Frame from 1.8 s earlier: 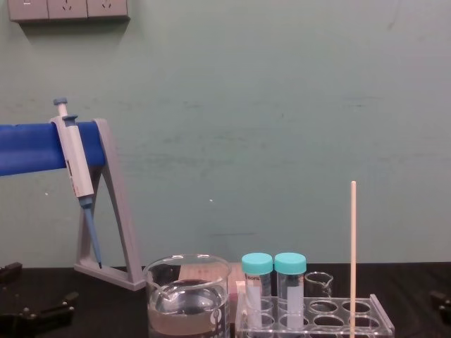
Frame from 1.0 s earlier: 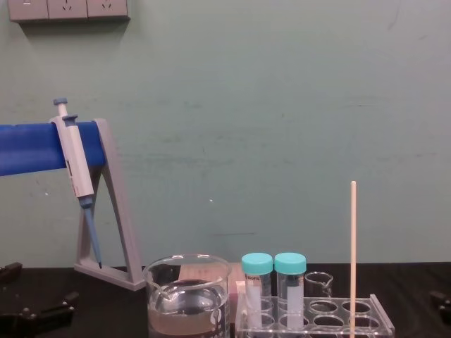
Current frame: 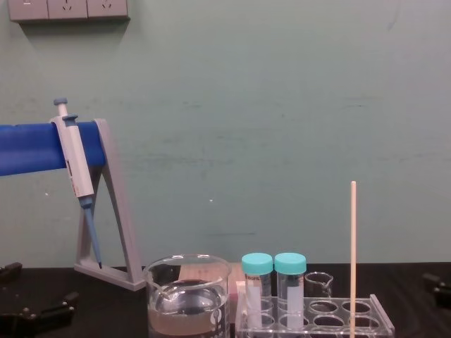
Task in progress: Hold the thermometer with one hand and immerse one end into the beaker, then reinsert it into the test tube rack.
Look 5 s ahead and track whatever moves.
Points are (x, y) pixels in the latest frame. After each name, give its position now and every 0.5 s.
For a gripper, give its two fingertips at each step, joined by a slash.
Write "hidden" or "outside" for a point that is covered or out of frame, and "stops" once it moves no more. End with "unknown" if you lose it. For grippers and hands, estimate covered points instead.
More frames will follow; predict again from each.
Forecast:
white rod thermometer: (353, 268) (353, 268) (353, 268) (353, 268) (353, 268) (353, 268) (353, 268) (353, 264) (350, 228) (341, 150) (296, 113)
right black gripper: (428, 282)/(450, 273) (393, 244)/(443, 228) (362, 246)/(411, 234) (332, 248)/(378, 239) (328, 244)/(365, 237) (332, 238)/(357, 234) (335, 232)/(349, 230) (337, 228)/(345, 227) (335, 192)/(341, 191) (327, 114)/(333, 113) (283, 74)/(289, 74)

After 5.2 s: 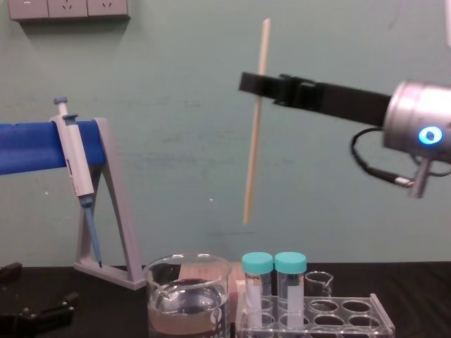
white rod thermometer: (256, 123) (194, 175) (173, 213) (174, 236) (180, 238) (184, 240) stops
right black gripper: (244, 82)/(249, 82) (180, 138)/(185, 137) (157, 179)/(163, 177) (159, 201)/(165, 200) (164, 203)/(170, 201) stops

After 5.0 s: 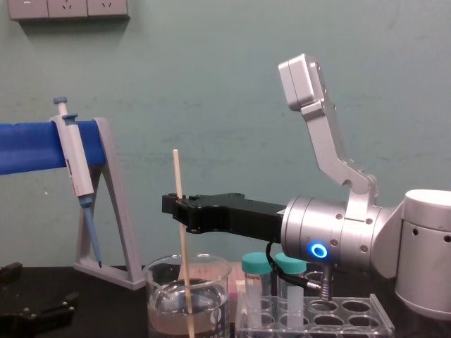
white rod thermometer: (183, 240) (183, 240) (183, 240) (183, 240) (183, 240) (183, 240) (183, 240) (183, 240) (184, 228) (206, 153) (276, 98)
right black gripper: (166, 204)/(173, 203) (166, 204)/(173, 203) (166, 204)/(173, 203) (166, 204)/(173, 203) (166, 204)/(173, 203) (166, 204)/(173, 203) (166, 204)/(173, 203) (166, 204)/(173, 203) (167, 192)/(173, 190) (189, 114)/(195, 113) (260, 56)/(266, 55)

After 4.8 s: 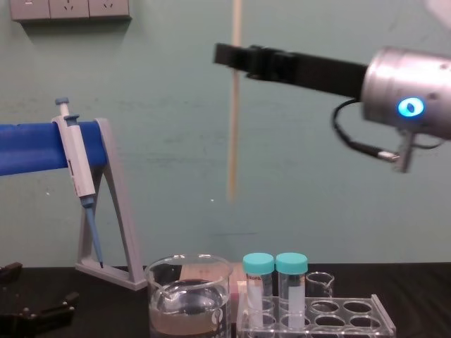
white rod thermometer: (235, 96) (339, 101) (368, 172) (363, 188) (358, 207) (354, 223) (348, 239) (343, 252) (341, 261) (349, 261) (348, 273)
right black gripper: (218, 54)/(225, 54) (322, 58)/(328, 58) (350, 132)/(356, 130) (345, 149)/(352, 147) (342, 169)/(348, 168) (338, 186)/(345, 184) (332, 203)/(339, 202) (328, 216)/(334, 215) (326, 226)/(332, 224) (327, 227)/(341, 224) (322, 228)/(353, 223)

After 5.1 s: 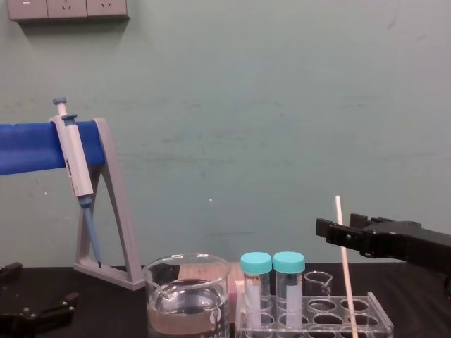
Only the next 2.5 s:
right black gripper: (321, 228)/(356, 223) (337, 215)/(384, 208) (392, 199)/(449, 192) (391, 244)/(447, 239) (391, 262)/(447, 258) (391, 261)/(447, 257)

